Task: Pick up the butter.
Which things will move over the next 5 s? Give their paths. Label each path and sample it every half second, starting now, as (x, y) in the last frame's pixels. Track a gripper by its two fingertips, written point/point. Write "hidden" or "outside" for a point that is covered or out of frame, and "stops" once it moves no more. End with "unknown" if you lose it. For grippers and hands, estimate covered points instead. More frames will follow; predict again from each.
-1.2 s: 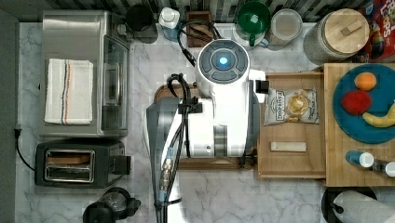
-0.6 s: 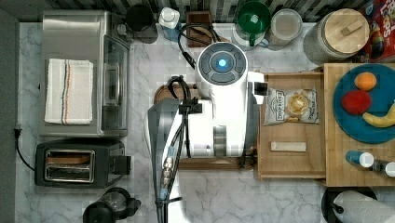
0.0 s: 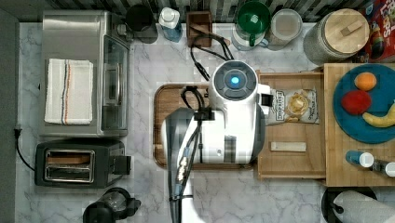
gripper: (226, 111)/(223, 106) (249, 117)/(245, 112) (275, 125)/(273, 120) (289, 128)/(287, 122) (301, 143)/(294, 121) (307, 156)/(302, 128) (298, 160)/(292, 133) (294, 164)/(290, 138) (298, 161)/(298, 136) (295, 161)/(295, 137) (290, 156)/(291, 141)

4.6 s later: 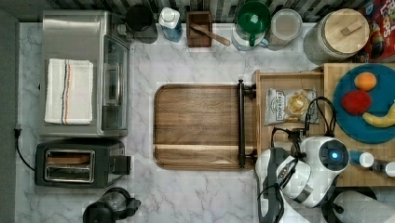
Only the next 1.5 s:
gripper: (293, 161)/(294, 139) (290, 153)/(290, 142) (286, 151)/(286, 145) (287, 155)/(286, 151)

